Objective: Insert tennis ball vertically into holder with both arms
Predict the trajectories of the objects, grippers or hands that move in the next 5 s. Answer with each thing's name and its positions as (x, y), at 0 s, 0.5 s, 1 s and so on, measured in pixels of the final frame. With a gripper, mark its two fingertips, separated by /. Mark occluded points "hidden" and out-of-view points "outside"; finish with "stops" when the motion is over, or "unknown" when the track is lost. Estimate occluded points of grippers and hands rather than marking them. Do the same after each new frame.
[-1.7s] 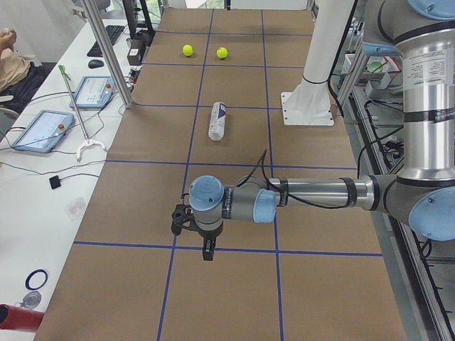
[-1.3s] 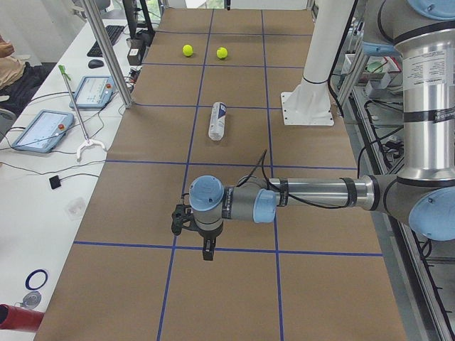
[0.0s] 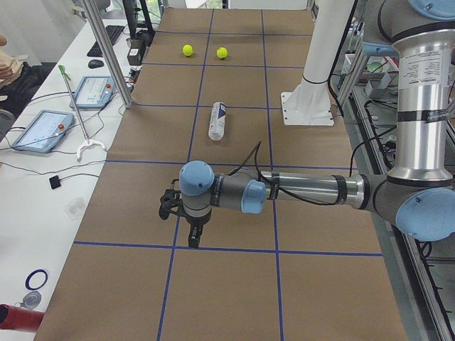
robot's left gripper: (196, 243)/(202, 218) (170, 212)/(181, 191) (156, 180)/(172, 163) (159, 146)/(176, 133) (171, 109)/(189, 103) (179, 92)/(196, 90) (197, 91)/(214, 93) (206, 94)/(223, 97) (208, 98)/(224, 102) (209, 100)/(224, 104) (207, 103)/(223, 106)

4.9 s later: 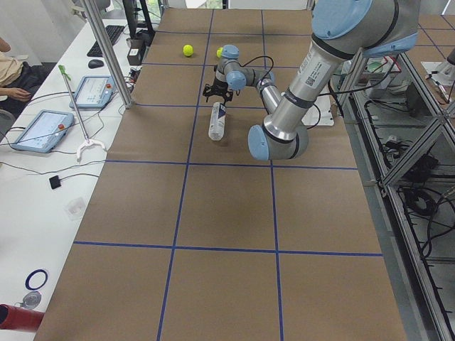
clear tennis ball can: (218, 121) (217, 121) (217, 121) (216, 121) (216, 119) (216, 118) (215, 109) (212, 93) (210, 77) (206, 72) (202, 79)
robot's left gripper: (208, 102)/(223, 105) (209, 106)/(224, 109) (211, 104)/(226, 107) (210, 106)/(225, 109) (209, 110)/(224, 112) (210, 110)/(223, 112) (206, 91)/(219, 94) (204, 64)/(217, 65) (205, 53)/(218, 54) (201, 51)/(215, 50) (196, 62)/(209, 60)

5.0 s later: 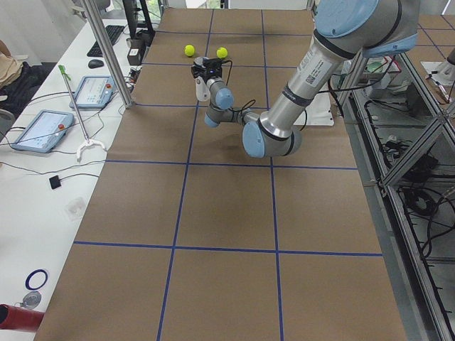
clear tennis ball can: (202, 80) (205, 82) (207, 85) (207, 87) (205, 88) stops
robot's left gripper: (195, 62)/(209, 61) (196, 70)/(209, 66) (200, 73)/(213, 67) (196, 74)/(209, 68) (195, 77)/(208, 71) stops
robot's right gripper: (223, 7)/(222, 1) (222, 7)/(222, 1) (222, 7)/(221, 1) (222, 7)/(221, 1) (221, 7)/(221, 1) (221, 7)/(220, 1) (221, 8)/(220, 3) (218, 19)/(218, 14) (214, 41)/(217, 35) (216, 53)/(219, 47) (221, 56)/(222, 48)

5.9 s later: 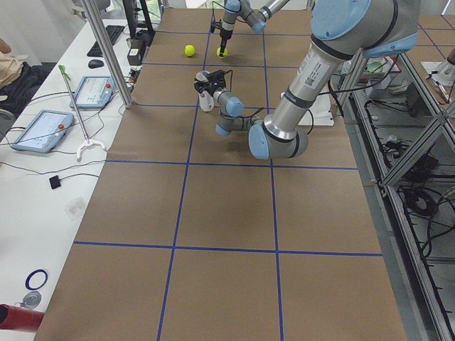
yellow tennis ball: (222, 53) (216, 46) (209, 43) (202, 48) (200, 52) (203, 57) (205, 62) (206, 67) (206, 71) stops
robot's right gripper: (221, 55)/(222, 50) (215, 48)/(217, 42) (206, 45)/(210, 41) (196, 52)/(203, 48) (193, 57)/(200, 53) (197, 64)/(204, 59) (200, 68)/(207, 62) (202, 69)/(209, 63) (201, 69)/(210, 61) (201, 68)/(210, 60) (200, 62)/(207, 55)

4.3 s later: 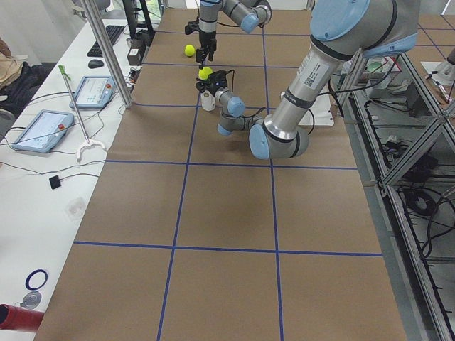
robot's right gripper: (201, 68)/(210, 61) (200, 66)/(208, 58) (197, 51)/(203, 44) (190, 32)/(192, 24) (184, 35)/(184, 28) (186, 42)/(186, 35) (190, 49)/(190, 41) (192, 52)/(191, 44) (191, 54)/(191, 48) (187, 50)/(188, 46) (192, 45)/(196, 41)

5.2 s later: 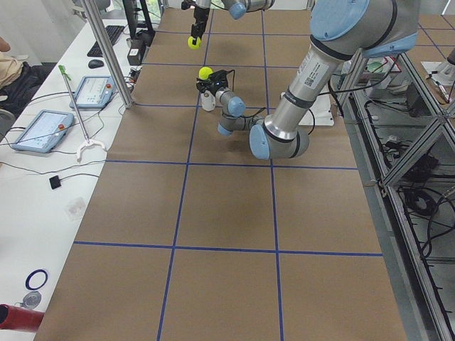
yellow tennis ball: (205, 73) (205, 73) (205, 73) (205, 74) (205, 75) (206, 80) (207, 90) (207, 100) (207, 105) stops
yellow tennis ball: (194, 43) (202, 46) (207, 51) (207, 56) (206, 61) (206, 66) (206, 70) (206, 73) stops
robot's right gripper: (194, 44)/(199, 41) (199, 48)/(206, 45) (207, 53)/(214, 49) (208, 60)/(214, 56) (204, 66)/(211, 61) (205, 69)/(212, 63) (205, 69)/(211, 64) (205, 69)/(212, 62) (204, 69)/(213, 61) (205, 69)/(212, 61) (205, 69)/(208, 66)

